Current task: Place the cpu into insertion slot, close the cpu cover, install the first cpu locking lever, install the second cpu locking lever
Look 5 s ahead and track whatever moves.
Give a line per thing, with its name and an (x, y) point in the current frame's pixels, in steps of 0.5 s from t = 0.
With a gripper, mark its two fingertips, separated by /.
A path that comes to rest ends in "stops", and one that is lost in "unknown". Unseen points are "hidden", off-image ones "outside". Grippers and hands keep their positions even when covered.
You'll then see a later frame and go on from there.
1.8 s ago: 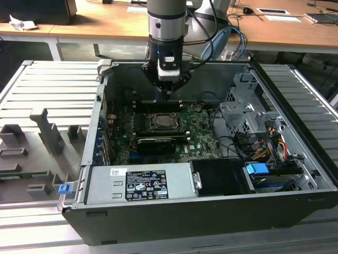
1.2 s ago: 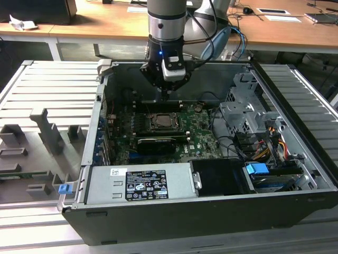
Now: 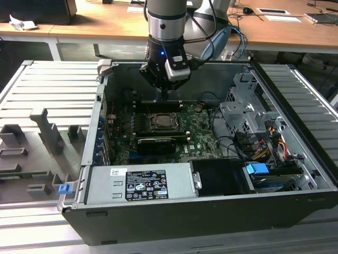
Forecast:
gripper: (164, 101)/(164, 101) (164, 101)/(164, 101) (164, 101)/(164, 101) (164, 101)/(164, 101) (164, 100)/(163, 100) (163, 100)/(163, 100) (163, 100)/(162, 100) (162, 100)/(162, 100) (161, 100)/(161, 100) (157, 101)/(157, 101) (152, 102)/(152, 102)

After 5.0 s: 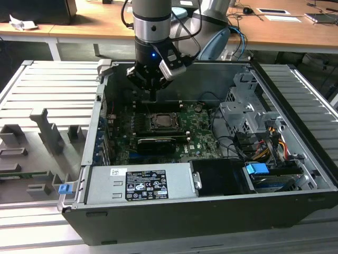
gripper: (152, 102)/(152, 102) (150, 102)/(149, 102) (148, 102)/(148, 102) (147, 103)/(147, 103) (147, 103)/(147, 103) (145, 103)/(144, 103) (140, 103)/(140, 103) (138, 104)/(138, 104) (138, 102)/(138, 102) (140, 102)/(140, 102) (143, 102)/(143, 102)

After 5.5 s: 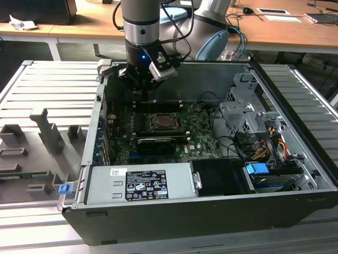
first metal CPU locking lever: (149, 107) (149, 107) (150, 107) (150, 107) (150, 106) (150, 106) (150, 106) (151, 106) (151, 106) (152, 107) (159, 108)

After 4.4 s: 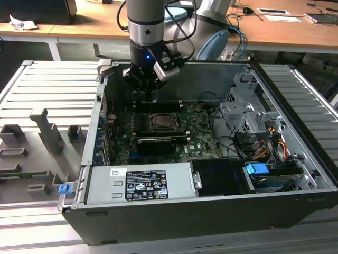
first metal CPU locking lever: (151, 106) (157, 108) (161, 108) stops
gripper: (148, 102)/(148, 102) (148, 102)/(148, 102) (149, 102)/(149, 102) (152, 103)/(152, 103) (154, 106)/(154, 106) (157, 107)/(157, 107) (157, 107)/(157, 107) (159, 107)/(159, 107) (161, 107)/(160, 107) (163, 108)/(163, 108) (166, 109)/(166, 109)

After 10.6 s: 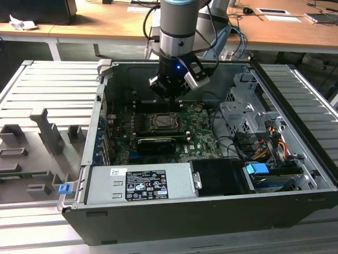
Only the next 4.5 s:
second metal CPU locking lever: (178, 121) (174, 122) (171, 123) (167, 124) (165, 124) (165, 126) (165, 127) (165, 128) stops
gripper: (171, 108)/(171, 108) (171, 106)/(171, 106) (172, 112)/(172, 112) (172, 118)/(172, 118) (172, 121)/(172, 121) (167, 126)/(167, 126) (157, 128)/(157, 128) (156, 128)/(156, 128) (155, 129)/(155, 129) (152, 130)/(152, 130)

